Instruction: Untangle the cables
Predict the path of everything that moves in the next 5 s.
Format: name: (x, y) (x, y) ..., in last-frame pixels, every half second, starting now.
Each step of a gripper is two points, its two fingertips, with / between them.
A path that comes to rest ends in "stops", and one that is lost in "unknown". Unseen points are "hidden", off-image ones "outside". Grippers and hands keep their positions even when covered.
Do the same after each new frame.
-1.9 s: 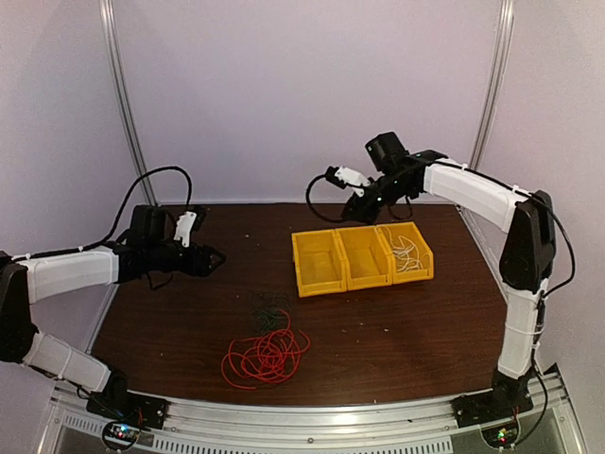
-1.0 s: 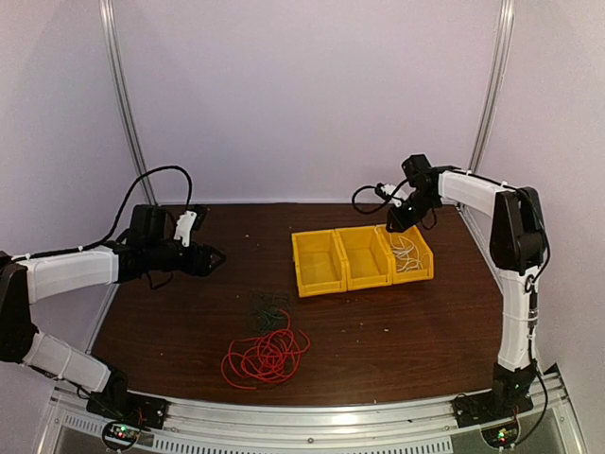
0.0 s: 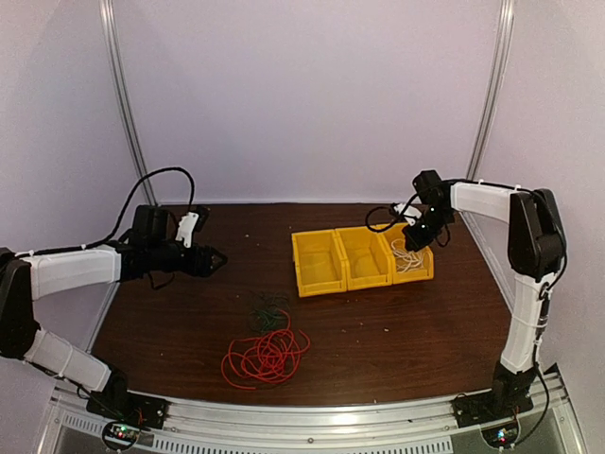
dark green cable: (270, 308) (270, 308) (270, 308) (270, 308) (270, 308) (270, 308) (271, 306) (270, 295) (270, 278) (274, 254) (291, 235)
robot's left gripper: (209, 255)/(227, 260) (209, 252)/(226, 258) (210, 255)/(227, 261) (210, 254)/(227, 260) (210, 253)/(226, 258) (210, 253)/(227, 259) (211, 251)/(227, 257) (237, 242)/(250, 257) (276, 259)/(280, 264) (273, 280)/(276, 284) (261, 298)/(265, 301)
robot's right gripper: (408, 249)/(408, 249) (401, 248)/(407, 245) (399, 225)/(405, 219) (297, 264)/(299, 256) (279, 291)/(281, 283) (282, 294)/(284, 287) (282, 289)/(282, 289) (266, 215)/(266, 215) (263, 214)/(263, 213) (289, 136)/(289, 136) (335, 92)/(335, 92)

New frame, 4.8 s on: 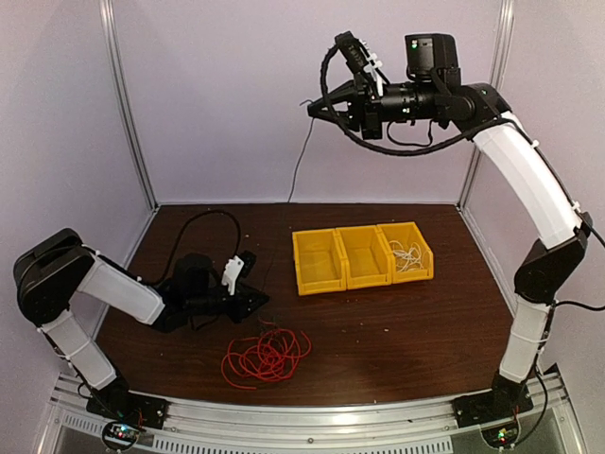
dark green cable: (280, 235) (315, 235) (349, 235) (364, 261) (363, 293) (362, 300) (361, 299) (360, 300) (353, 301) (342, 302) (302, 272)
dark green cable: (268, 321) (274, 319) (281, 318) (283, 318) (283, 319) (283, 319) (283, 319) (283, 319) (283, 319) (283, 319) (292, 312)
robot's left gripper: (265, 296)/(268, 299) (252, 301)/(257, 305) (241, 292)/(247, 296) (233, 270)/(242, 277) (264, 275)/(273, 283) (272, 281)/(282, 288) (266, 274)/(276, 279) (266, 274)/(276, 280) (266, 277)/(276, 282) (266, 278)/(276, 284) (282, 270)/(290, 280)
robot's right gripper: (311, 111)/(311, 111) (391, 52)/(391, 52) (441, 77)/(441, 77) (449, 191)/(449, 191) (457, 270)/(467, 257) (392, 274)/(396, 259) (339, 269)/(339, 254) (338, 285)/(337, 267) (336, 284)/(335, 277) (332, 284)/(332, 283) (311, 238)/(311, 238)

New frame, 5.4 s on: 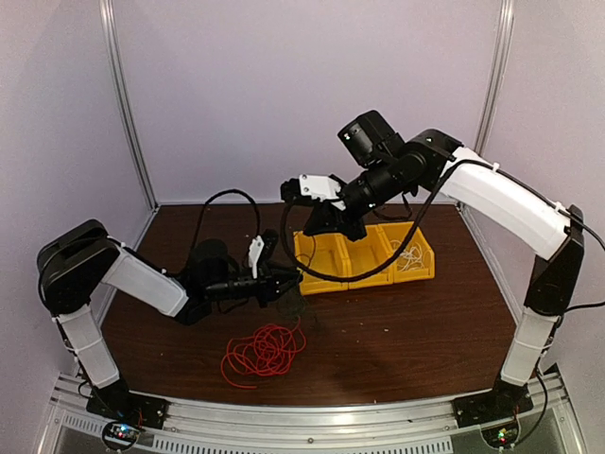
dark green cable: (301, 269) (304, 224) (309, 227) (313, 230) (309, 244) (298, 265) (298, 277) (307, 256) (309, 224) (321, 220) (344, 207)
dark green cable: (294, 306) (286, 308) (290, 308) (293, 308) (296, 313) (299, 321) (302, 325) (303, 321) (300, 316) (295, 316) (291, 313)
robot's left gripper: (300, 274)/(302, 278) (285, 306)/(287, 308) (268, 311)/(268, 311) (263, 263)/(273, 272) (283, 248)/(291, 261) (291, 257)/(295, 269) (304, 261)/(304, 262) (312, 276)/(314, 278) (300, 292)/(301, 293) (268, 289)/(275, 294) (211, 207)/(237, 217)
robot's right gripper: (306, 234)/(306, 234) (327, 153)/(327, 153) (393, 90)/(393, 90) (366, 126)/(366, 126) (316, 180)/(316, 180) (292, 214)/(292, 214) (290, 214)/(290, 214) (296, 177)/(295, 176) (307, 146)/(307, 146) (329, 134)/(329, 134) (349, 148)/(349, 148)

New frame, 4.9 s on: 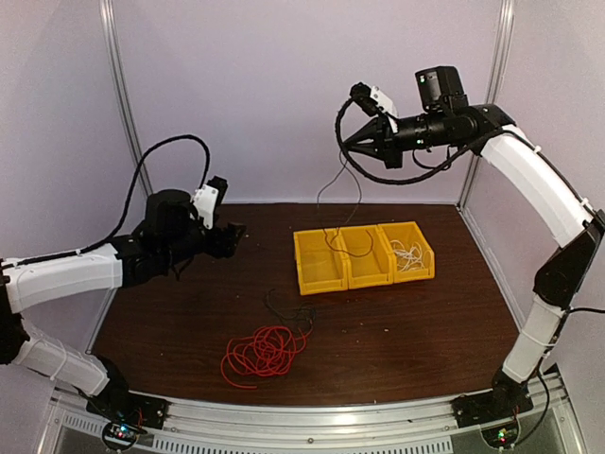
dark green cable: (343, 207) (353, 208) (361, 214) (365, 230) (367, 246) (358, 252) stops
robot's left gripper: (218, 217)/(244, 228) (202, 207)/(226, 215) (204, 222)/(226, 231) (206, 219)/(228, 229) (208, 220)/(229, 230) (208, 220)/(230, 230) (209, 220)/(230, 230) (210, 221)/(231, 231) (211, 223)/(231, 233) (212, 224)/(232, 234) (231, 239)/(244, 246)
robot's right gripper: (346, 146)/(346, 145) (363, 141)/(363, 141) (379, 141)/(379, 141) (376, 166)/(377, 166) (371, 208)/(371, 208) (351, 218)/(351, 218) (360, 223)/(360, 223) (372, 225)/(372, 225) (358, 240)/(359, 240) (364, 237)/(370, 228) (350, 227)/(355, 216)

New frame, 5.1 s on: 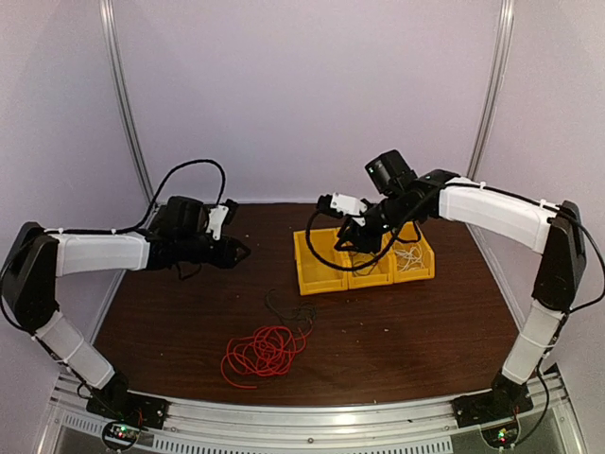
dark green cable: (291, 313) (291, 313) (291, 313) (291, 313) (291, 313) (285, 296) (270, 268) (265, 256) (270, 238) (324, 209) (351, 199)
robot's left gripper: (238, 249)/(250, 253) (250, 278)/(263, 279) (248, 280)/(261, 280) (247, 279)/(261, 280) (247, 281)/(260, 282) (246, 273)/(258, 276) (243, 244)/(251, 258) (254, 260)/(260, 273) (239, 248)/(239, 248) (205, 261)/(205, 261) (229, 250)/(231, 251)
robot's right gripper: (337, 248)/(340, 237) (324, 317)/(321, 302) (318, 320)/(313, 304) (314, 321)/(309, 306) (309, 323)/(307, 318) (299, 304)/(299, 304) (276, 243)/(276, 242) (277, 239)/(277, 239) (286, 231)/(286, 231) (362, 160)/(362, 160) (375, 149)/(375, 149)

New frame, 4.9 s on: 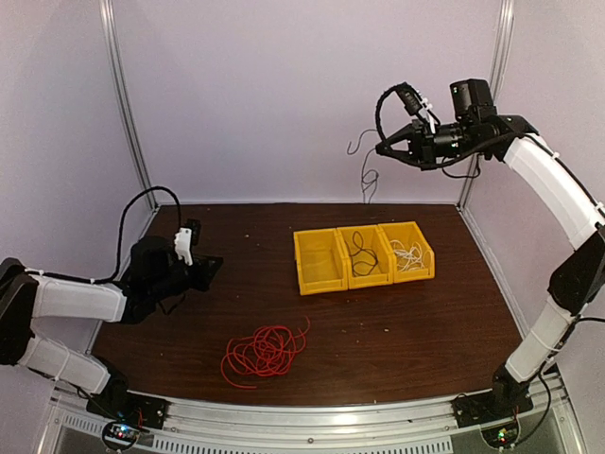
dark green cable: (366, 180) (340, 239) (361, 280) (370, 294) (370, 265) (362, 230) (339, 211) (336, 214) stops
robot's left gripper: (221, 260)/(221, 260) (238, 239)/(242, 241) (293, 254)/(297, 258) (350, 283)/(355, 291) (329, 286)/(334, 294) (305, 288)/(313, 298) (316, 295)/(325, 302) (331, 301)/(339, 306) (343, 300)/(346, 303) (346, 301)/(349, 304) (346, 305)/(348, 307)
robot's right gripper: (378, 150)/(378, 150) (368, 206)/(368, 206) (389, 280)/(389, 280) (390, 285)/(390, 285) (390, 222)/(390, 222) (379, 163)/(379, 163) (371, 137)/(371, 137) (354, 145)/(354, 145) (353, 144)/(353, 144) (353, 141)/(353, 141) (355, 138)/(354, 138)

